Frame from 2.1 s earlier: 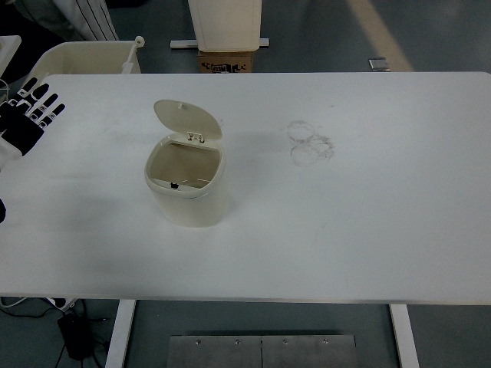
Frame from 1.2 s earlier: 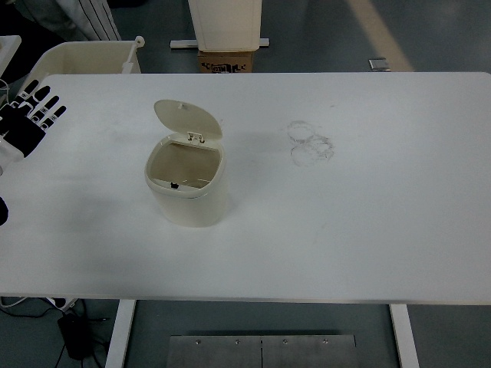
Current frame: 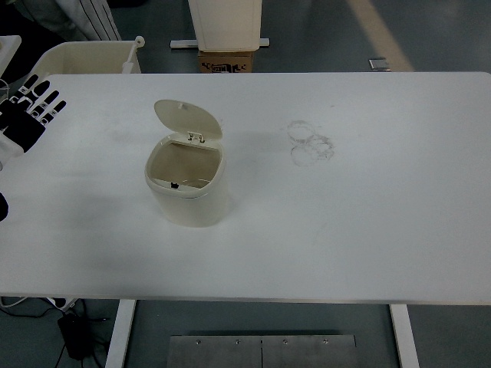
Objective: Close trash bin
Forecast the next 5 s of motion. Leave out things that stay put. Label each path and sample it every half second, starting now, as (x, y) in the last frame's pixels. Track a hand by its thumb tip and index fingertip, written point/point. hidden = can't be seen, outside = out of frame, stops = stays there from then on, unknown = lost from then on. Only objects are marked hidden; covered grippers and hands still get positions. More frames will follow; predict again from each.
cream trash bin with hinged lid: (187, 166) (187, 166) (187, 166) (187, 166) (187, 171) (187, 179) (187, 181) (188, 182) (193, 184) (197, 187) (197, 187)
black and white robot hand: (48, 82)/(37, 76) (63, 48)/(49, 39) (125, 23)/(125, 7) (172, 59)/(176, 44) (191, 108)/(195, 95) (189, 153)/(192, 143) (185, 183)/(190, 174) (181, 193)/(187, 188) (174, 193)/(181, 188) (167, 189)/(174, 183) (164, 187)/(172, 179)

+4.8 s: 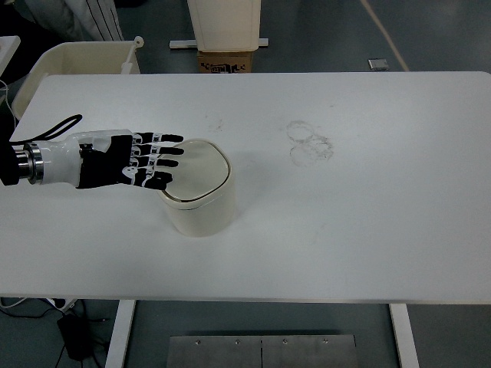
cream trash bin with hinged lid: (197, 187) (197, 187) (197, 187) (196, 187) (196, 186) (192, 187) (188, 189) stops
black and white robot hand: (166, 187)/(172, 179) (163, 186)/(172, 179) (161, 188)/(171, 181) (161, 188)/(171, 181) (160, 189)/(171, 182) (158, 190)/(169, 183) (156, 187)/(166, 179) (157, 185)/(166, 162) (142, 211)/(162, 178) (137, 211)/(152, 177) (142, 212)/(157, 180)

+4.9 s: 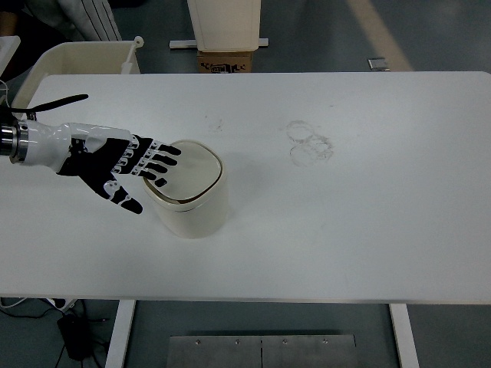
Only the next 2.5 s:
black and white robot hand: (141, 211)/(156, 179) (143, 216)/(160, 187) (143, 215)/(158, 184) (145, 122)/(153, 98) outside outside

